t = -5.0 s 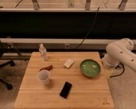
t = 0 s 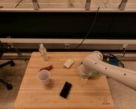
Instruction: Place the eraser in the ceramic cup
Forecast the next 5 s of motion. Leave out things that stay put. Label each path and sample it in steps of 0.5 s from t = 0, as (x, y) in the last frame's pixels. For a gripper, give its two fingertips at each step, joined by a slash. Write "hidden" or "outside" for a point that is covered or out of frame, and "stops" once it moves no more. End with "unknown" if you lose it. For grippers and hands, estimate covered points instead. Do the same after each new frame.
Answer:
robot's right gripper: (81, 86)/(77, 71) (79, 87)/(75, 73) (77, 88)/(74, 73) (76, 88)/(73, 74) (75, 89)/(72, 75) (74, 89)/(70, 75) (73, 89)/(69, 76) (70, 92)/(64, 78) (67, 96)/(59, 83) (70, 96)/(61, 84) (70, 97)/(61, 84)

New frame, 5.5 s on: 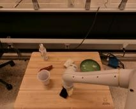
black rectangular eraser: (66, 90) (64, 87) (62, 85) (60, 83) (58, 80) (56, 78) (54, 75) (52, 73) (50, 71) (48, 68) (47, 69)
robot's right gripper: (68, 95)/(62, 87) (65, 92)/(64, 91) (64, 90)/(63, 89) (64, 85)/(63, 84) (61, 79)/(61, 78) (58, 75)/(57, 74) (54, 72)/(53, 71) (51, 70)/(50, 69) (50, 70)/(49, 69) (48, 70)/(47, 69) (47, 70)/(47, 70)

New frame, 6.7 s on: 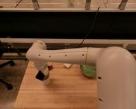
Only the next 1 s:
robot's right gripper: (44, 75)/(41, 73) (48, 75)/(39, 70) (51, 75)/(38, 68)

